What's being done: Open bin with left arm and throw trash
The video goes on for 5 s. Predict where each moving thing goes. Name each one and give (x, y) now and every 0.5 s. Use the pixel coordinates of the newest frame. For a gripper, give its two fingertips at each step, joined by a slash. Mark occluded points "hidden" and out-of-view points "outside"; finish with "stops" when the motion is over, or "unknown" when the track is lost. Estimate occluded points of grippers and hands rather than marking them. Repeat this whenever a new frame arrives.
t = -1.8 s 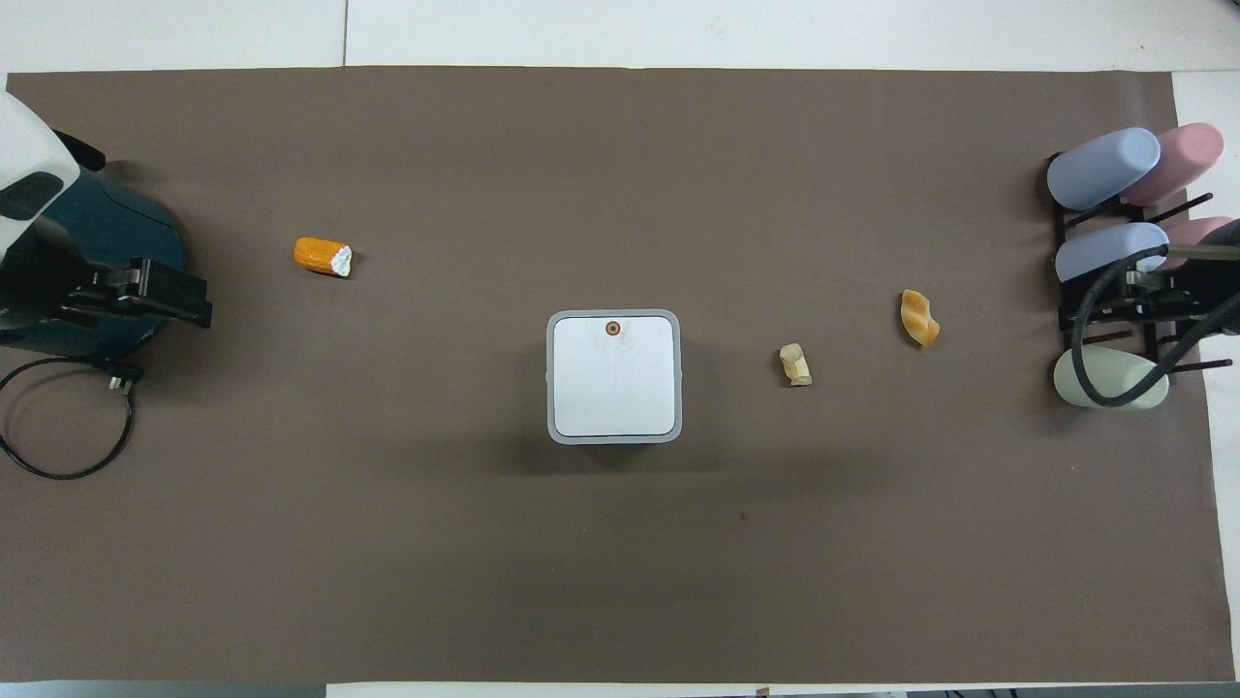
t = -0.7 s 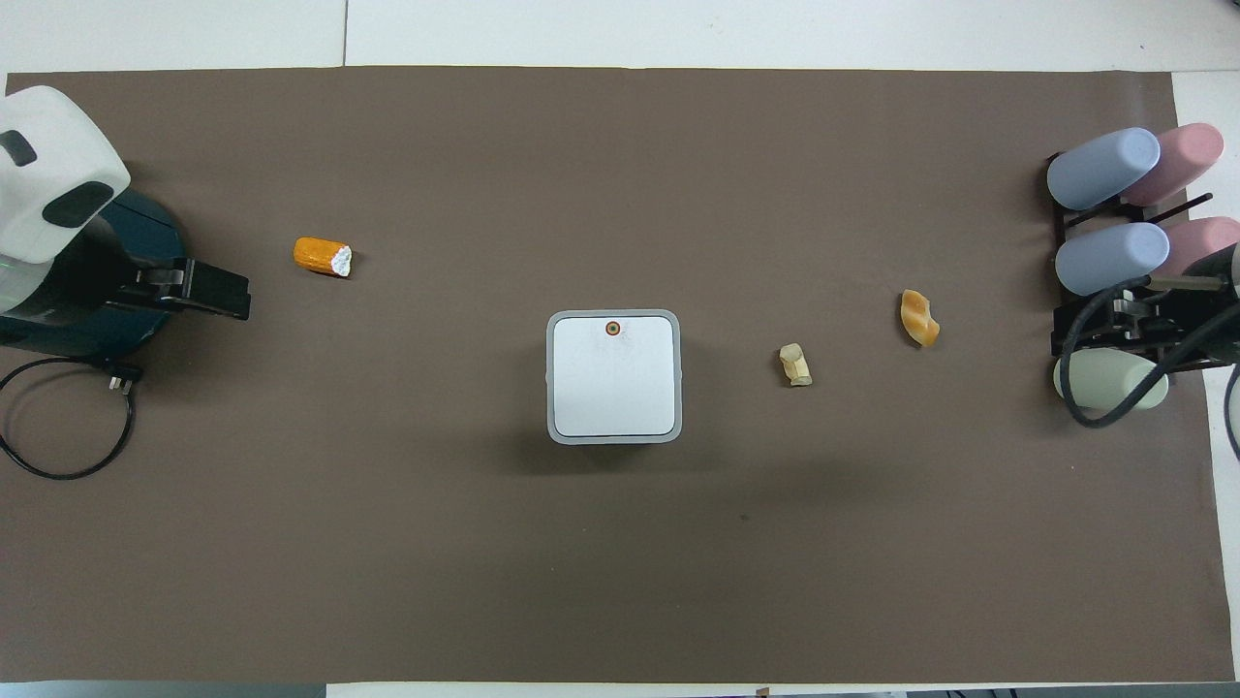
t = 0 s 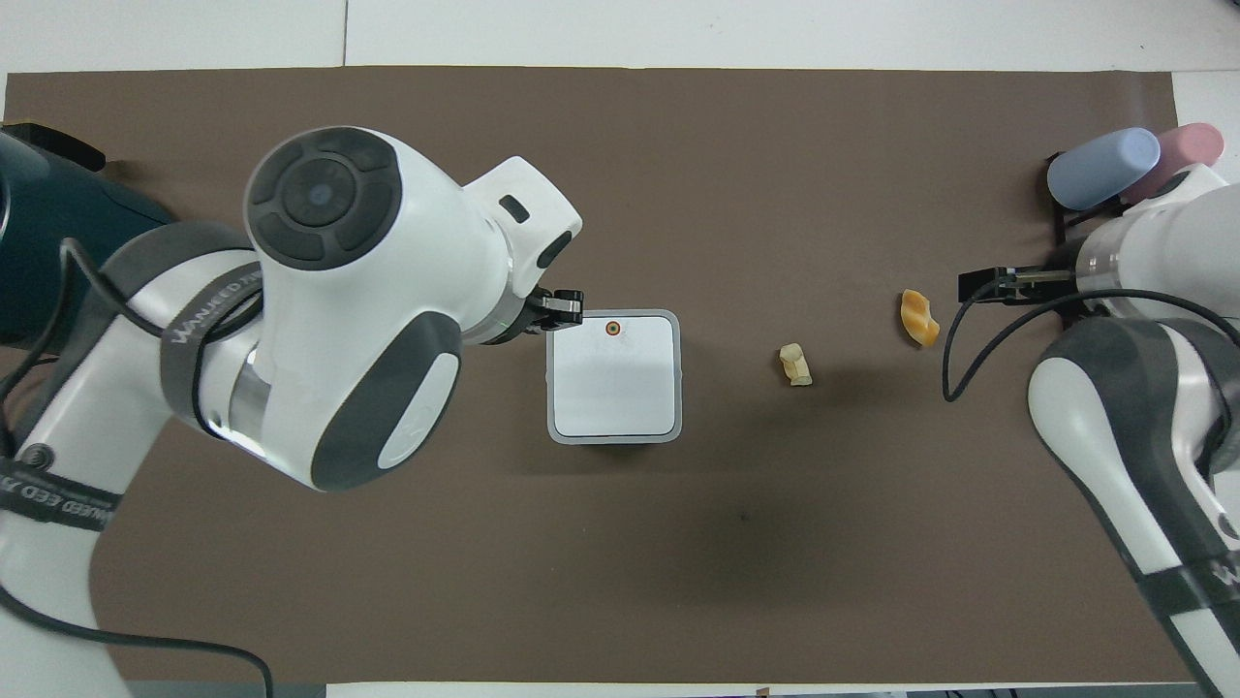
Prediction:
white bin lid: (614, 378) (614, 378) (614, 378) (614, 378) (614, 378) (614, 378) (614, 378) (614, 389) (614, 425) stops
twisted yellow-orange scrap: (918, 318) (918, 318) (918, 318) (918, 314) (937, 311) (923, 338) (867, 343) (776, 343) (661, 342) (617, 358) (597, 356)
robot's left gripper: (527, 317)/(525, 316) (589, 326)/(589, 326) (618, 334)/(617, 334) (615, 323)/(614, 323) (611, 321)/(610, 321) (612, 321)/(611, 321) (611, 321)/(610, 321) (567, 317)/(566, 317) (424, 296)/(418, 295) (340, 258)/(269, 276) (313, 217)/(273, 281)
robot's right gripper: (1050, 290)/(966, 291) (951, 290)/(882, 296) (951, 303)/(894, 320) (923, 311)/(914, 313) (938, 307)/(934, 308) (921, 335)/(917, 336) (871, 342)/(866, 342) (780, 345)/(775, 345) (657, 341)/(653, 340) (639, 361)/(609, 358) (668, 364)/(589, 354)

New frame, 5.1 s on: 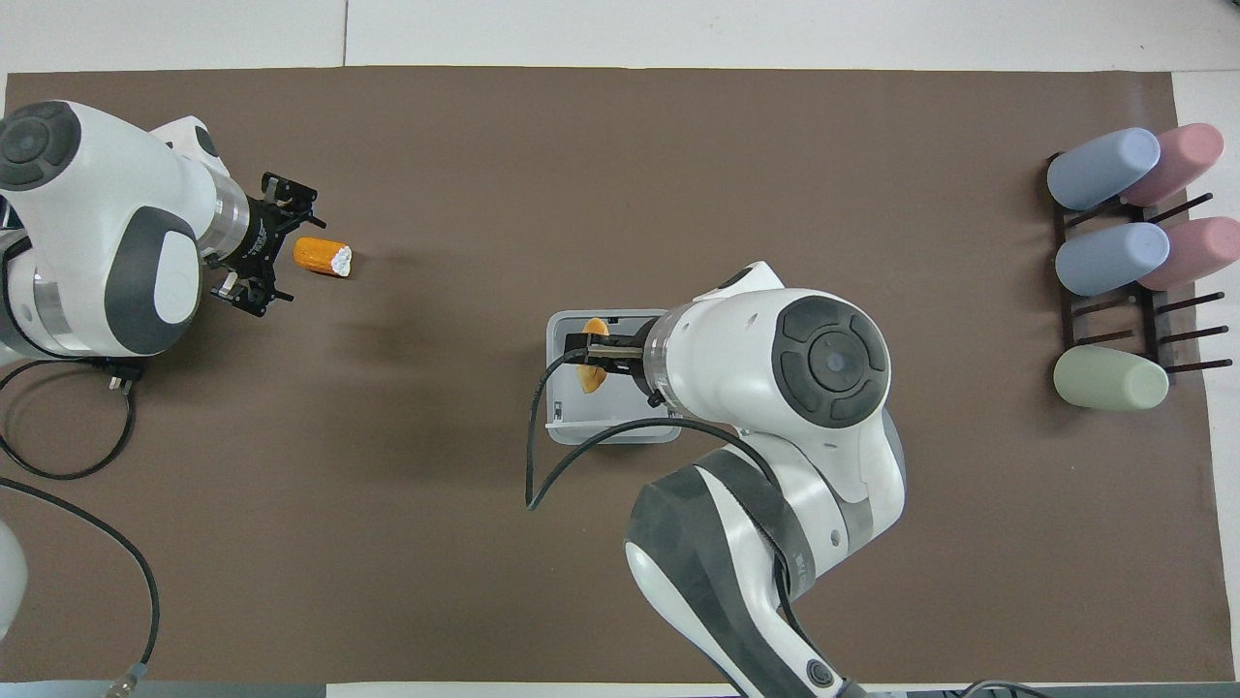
orange scrap with white end: (322, 256) (322, 256) (322, 256) (323, 261) (345, 228) (523, 273) (595, 334) (609, 370) (618, 396) stops
twisted yellow-orange scrap: (593, 355) (577, 398) (575, 417) (575, 421) (575, 421) (575, 421) (575, 421) hidden (575, 421) stops
small beige scrap: hidden hidden (794, 364) (794, 364) (794, 364) (794, 364) (796, 366) (804, 356) (786, 341) (691, 339) hidden
robot's left gripper: (312, 220)/(282, 287) (321, 224)/(308, 291) (325, 226)/(318, 290) (328, 245)/(325, 272) (367, 197)/(358, 228) (556, 246)/(528, 268) (603, 320)/(570, 328) (619, 357)/(587, 361) (640, 349)/(569, 358) (557, 267)/(474, 289) (333, 253)/(239, 258)
robot's right gripper: (666, 363)/(587, 353) (674, 360)/(595, 356) (783, 304)/(711, 318) (812, 322)/(749, 340) (826, 343)/(767, 366) (818, 353)/(770, 372) (797, 364)/(790, 366) (804, 353)/(798, 354) (791, 333)/(784, 333) (688, 337)/(682, 336) (635, 354)/(626, 352)

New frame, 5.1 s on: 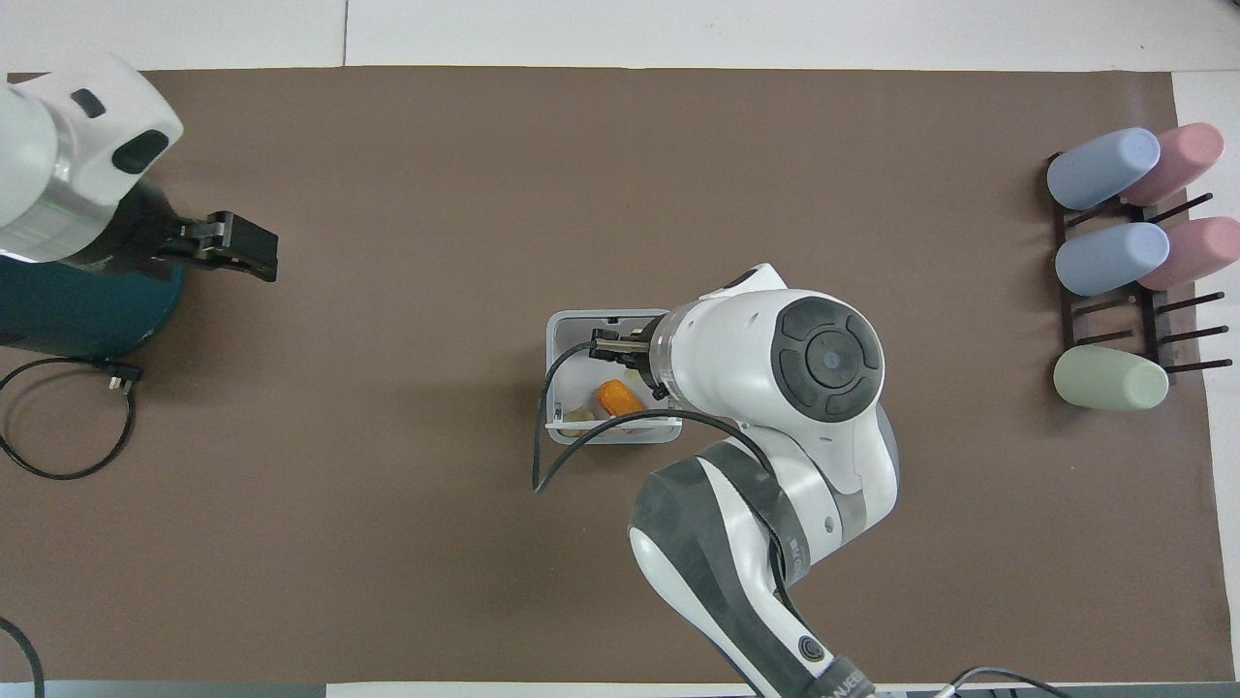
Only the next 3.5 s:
robot's left gripper: (268, 265)/(171, 266) (174, 301)/(65, 307) (183, 301)/(69, 308) (169, 314)/(51, 321) (193, 311)/(86, 322) (191, 304)/(84, 314) stops
robot's right gripper: (643, 355)/(618, 351) (660, 371)/(584, 362) (660, 369)/(583, 359) (716, 335)/(641, 321) (899, 294)/(823, 283) (1046, 304)/(960, 293) (1150, 293)/(1045, 286) (1206, 310)/(1091, 301)

